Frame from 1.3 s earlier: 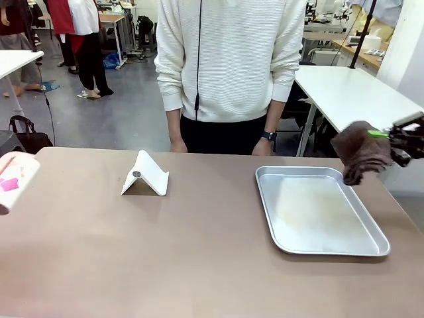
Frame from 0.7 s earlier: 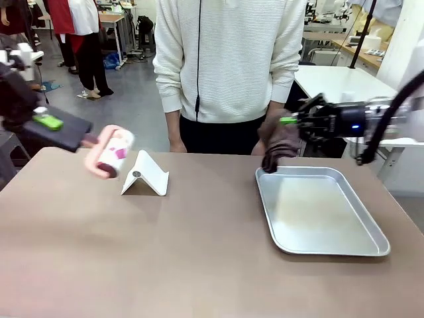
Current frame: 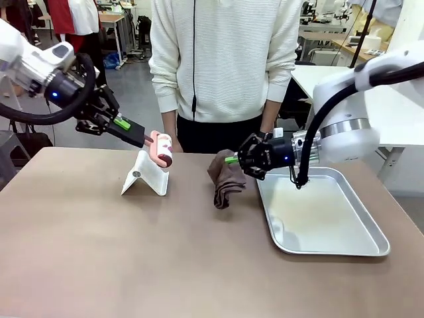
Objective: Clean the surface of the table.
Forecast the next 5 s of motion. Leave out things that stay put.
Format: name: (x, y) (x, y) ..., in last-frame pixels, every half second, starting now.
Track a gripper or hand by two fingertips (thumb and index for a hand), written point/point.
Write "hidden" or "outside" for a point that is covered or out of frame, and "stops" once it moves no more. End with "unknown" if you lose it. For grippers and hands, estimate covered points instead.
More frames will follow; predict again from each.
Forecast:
pink lint roller with black handle: (143, 140) (144, 138) (147, 140) (148, 152) (149, 163) (150, 165) (151, 165) (151, 165) (152, 165) (152, 165) (160, 168)
brown cloth: (227, 177) (227, 178) (227, 181) (226, 185) (226, 189) (226, 189) (226, 191) (229, 193) (233, 192) (242, 193) (242, 194)
hand on the left: (183, 159)/(178, 170) (184, 159)/(178, 170) (185, 159)/(180, 170) (185, 159)/(180, 171) (186, 160)/(181, 171) (186, 160)/(180, 171) (185, 160)/(180, 171) (186, 160)/(181, 171) (187, 159)/(182, 170) (190, 158)/(185, 170) (192, 159)/(187, 171)
hand on the right: (248, 162)/(252, 173) (248, 161)/(252, 172) (250, 161)/(254, 172) (250, 161)/(254, 173) (251, 162)/(255, 173) (251, 162)/(255, 173) (252, 162)/(256, 173) (253, 162)/(257, 173) (256, 162)/(260, 173) (260, 162)/(264, 173) (261, 162)/(264, 174)
robot's left gripper: (128, 129)/(124, 135) (131, 128)/(127, 134) (136, 131)/(132, 136) (140, 148)/(135, 152) (139, 153)/(134, 156) (142, 151)/(132, 158) (145, 145)/(126, 158) (141, 136)/(120, 152) (126, 127)/(106, 147) (109, 131)/(92, 152) (100, 131)/(86, 156)
robot's right gripper: (226, 164)/(226, 161) (226, 166)/(225, 163) (226, 169)/(225, 167) (226, 177)/(226, 175) (225, 178)/(225, 176) (225, 179)/(224, 174) (227, 184)/(224, 171) (233, 190)/(225, 165) (238, 185)/(222, 162) (258, 160)/(236, 142) (265, 160)/(252, 131)

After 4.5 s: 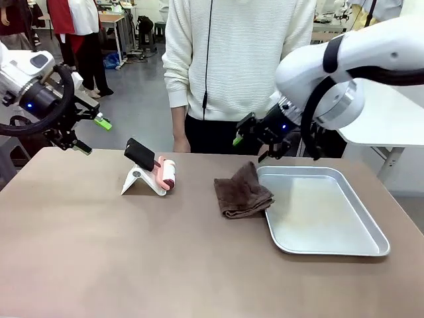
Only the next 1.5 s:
pink lint roller with black handle: (152, 165) (160, 168) (166, 171) (166, 171)
robot's left gripper: (109, 131)/(92, 152) (100, 131)/(86, 156) (77, 134)/(69, 164) (78, 132)/(70, 162)
robot's right gripper: (258, 160)/(236, 142) (265, 160)/(252, 131) (298, 177)/(298, 143) (297, 179)/(297, 144)

